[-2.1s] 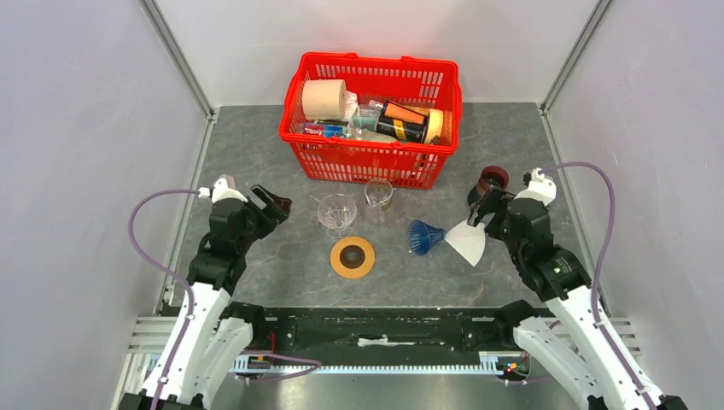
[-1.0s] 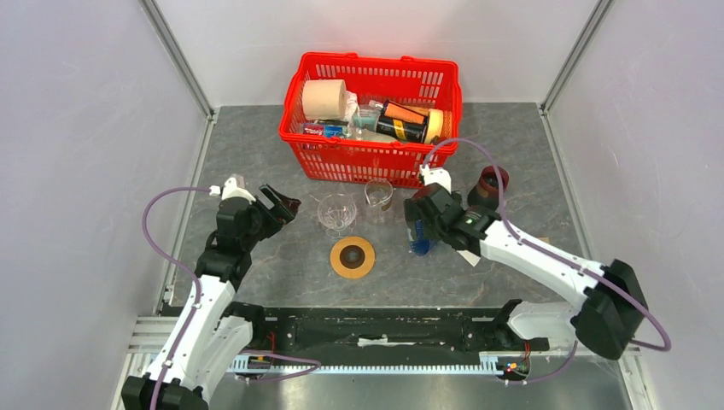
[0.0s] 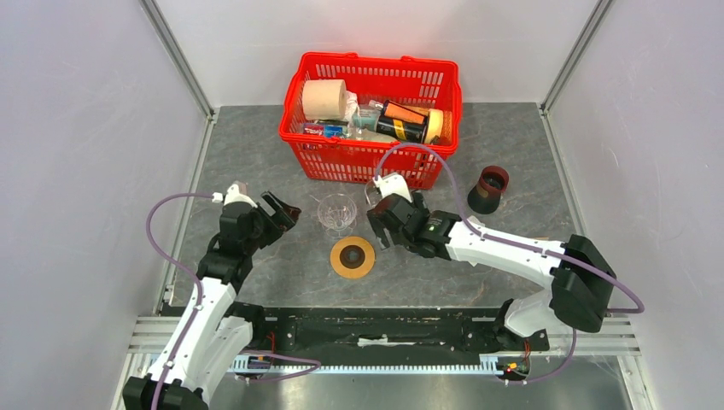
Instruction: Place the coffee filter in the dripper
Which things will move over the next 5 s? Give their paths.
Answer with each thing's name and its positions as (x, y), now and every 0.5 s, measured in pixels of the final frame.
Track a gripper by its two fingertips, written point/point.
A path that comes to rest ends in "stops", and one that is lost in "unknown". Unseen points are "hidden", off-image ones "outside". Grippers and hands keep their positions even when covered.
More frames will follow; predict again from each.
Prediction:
wooden ring dripper holder: (352, 257) (352, 257) (352, 257) (352, 257) (351, 258) (354, 252) (369, 228) (386, 217) (386, 213) (374, 217) (373, 225)
robot's left gripper: (277, 225)/(298, 210) (277, 230)/(297, 214) (276, 230)/(297, 214) (276, 230)/(297, 214) (274, 231)/(294, 215) (285, 226)/(304, 211) (345, 207)/(357, 205) (371, 222)/(371, 222) (366, 216)/(366, 216) (349, 218)/(349, 218) (351, 228)/(351, 228)
robot's right gripper: (385, 232)/(414, 218) (355, 248)/(382, 233) (353, 253)/(374, 240) (354, 253)/(367, 246) (357, 251)/(357, 251) (356, 247)/(356, 247) (384, 217)/(384, 217) (396, 211)/(396, 211) (395, 222)/(427, 214) (428, 215)/(458, 225) (404, 200)/(423, 221)

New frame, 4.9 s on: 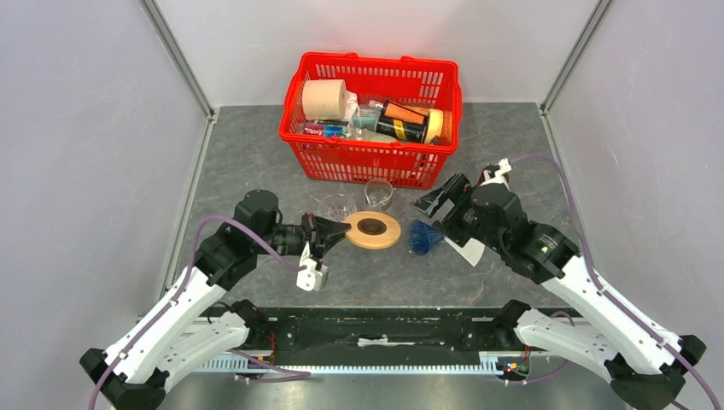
wooden ring dripper holder: (372, 230) (376, 204) (379, 199) (405, 196) (391, 189) (382, 186) stops
robot's left gripper: (350, 230)/(350, 230) (356, 209)/(356, 209) (358, 198)/(355, 218) (338, 167)/(363, 193) (330, 196)/(356, 187) (329, 198)/(355, 187) (328, 199)/(354, 189) (328, 200)/(355, 190) (329, 200)/(356, 189) (316, 196)/(344, 186) (290, 195)/(321, 184)
robot's right gripper: (412, 202)/(433, 221) (387, 199)/(397, 216) (388, 196)/(388, 197) (418, 192)/(419, 193) (401, 183)/(402, 184) (391, 180)/(392, 180) (390, 180)/(391, 181) (390, 178)/(397, 184) (390, 173)/(410, 188) (404, 180)/(430, 194) (430, 212)/(462, 218)

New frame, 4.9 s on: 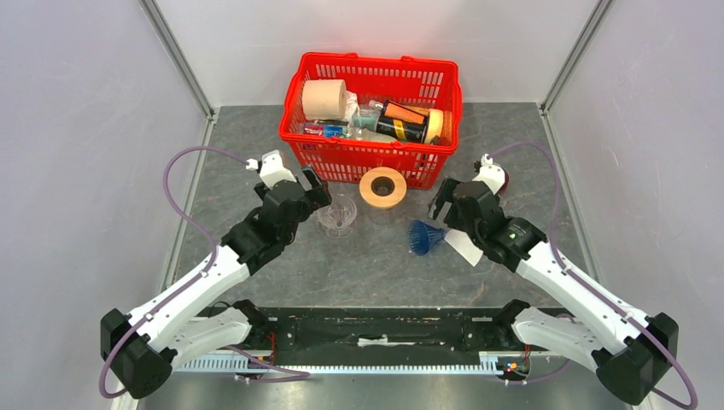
blue ribbed cone dripper: (424, 237) (424, 237) (424, 232) (420, 209) (398, 186) (385, 182) (383, 179) stops
robot's left gripper: (294, 193)/(324, 182) (287, 197)/(318, 186) (283, 198)/(313, 187) (283, 198)/(314, 188) (303, 192)/(333, 186) (319, 191)/(348, 188) (338, 179)/(364, 176) (354, 174)/(369, 173) (365, 172)/(369, 172) (368, 176)/(368, 176) (369, 179)/(369, 179)
robot's right gripper: (432, 203)/(462, 212) (421, 231)/(449, 231) (433, 230)/(438, 229) (440, 211)/(440, 211) (410, 189)/(410, 189) (401, 185)/(401, 185) (398, 186)/(398, 186) (397, 188)/(397, 188) (393, 187)/(393, 187) (392, 188)/(395, 189) (392, 176)/(396, 177)

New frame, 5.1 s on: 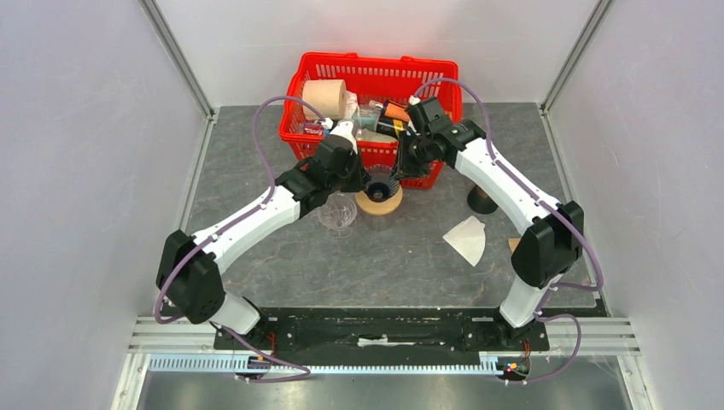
robot's left gripper: (369, 179)/(369, 179) (367, 179)/(367, 179) (365, 182)/(365, 182) (366, 181)/(366, 181) (363, 182)/(367, 182) (354, 169)/(377, 169) (342, 161)/(371, 160) (314, 175)/(344, 173) (291, 202)/(321, 198) (286, 205)/(316, 201) (286, 205)/(316, 201)
robot's right gripper: (392, 176)/(395, 177) (392, 178)/(393, 178) (390, 180)/(392, 180) (391, 178)/(392, 178) (391, 179)/(393, 179) (380, 159)/(402, 162) (381, 152)/(412, 156) (415, 161)/(450, 165) (456, 206)/(491, 215) (466, 229)/(495, 244) (464, 225)/(489, 240)

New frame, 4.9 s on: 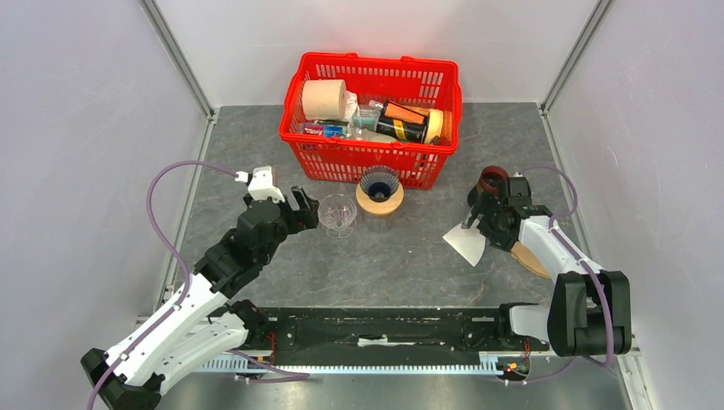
white paper coffee filter: (466, 240) (466, 240) (461, 238) (459, 237) (457, 234) (456, 222) (430, 246) (406, 264) (399, 269) stops
robot's left gripper: (286, 205)/(316, 201) (285, 205)/(315, 201) (284, 205)/(314, 200) (284, 205)/(314, 201) (286, 206)/(316, 202) (313, 205)/(340, 206) (326, 211)/(351, 215) (342, 213)/(366, 216) (328, 232)/(353, 234) (315, 236)/(342, 236) (311, 237)/(338, 237)
robot's right gripper: (464, 227)/(490, 242) (461, 223)/(485, 238) (460, 228)/(478, 240) (473, 238)/(473, 238) (472, 229)/(472, 229) (468, 206)/(468, 206) (433, 210)/(433, 210) (405, 242)/(405, 242) (405, 245)/(433, 234) (395, 281)/(422, 265) (390, 282)/(416, 269)

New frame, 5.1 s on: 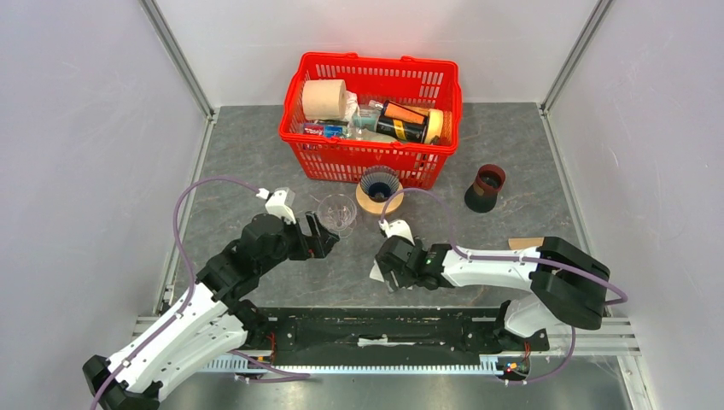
white paper coffee filter: (393, 268) (397, 268) (383, 257) (377, 247) (375, 244) (376, 243) (375, 242) (374, 243) (371, 243) (371, 235) (383, 229)
robot's left gripper: (310, 237)/(337, 236) (307, 236)/(334, 235) (320, 235)/(344, 237) (358, 233)/(369, 242) (367, 238)/(375, 245) (359, 232)/(370, 236) (369, 234)/(377, 233) (378, 231)/(378, 231) (371, 226)/(371, 226) (383, 216)/(383, 216) (392, 212)/(392, 212)
robot's right gripper: (390, 281)/(414, 269) (399, 274)/(406, 271) (388, 266)/(391, 264) (382, 252)/(384, 248) (378, 250)/(379, 245) (381, 250)/(382, 245) (380, 248)/(381, 243) (379, 247)/(380, 242) (381, 259)/(393, 226) (398, 217)/(425, 207) (406, 210)/(437, 209)

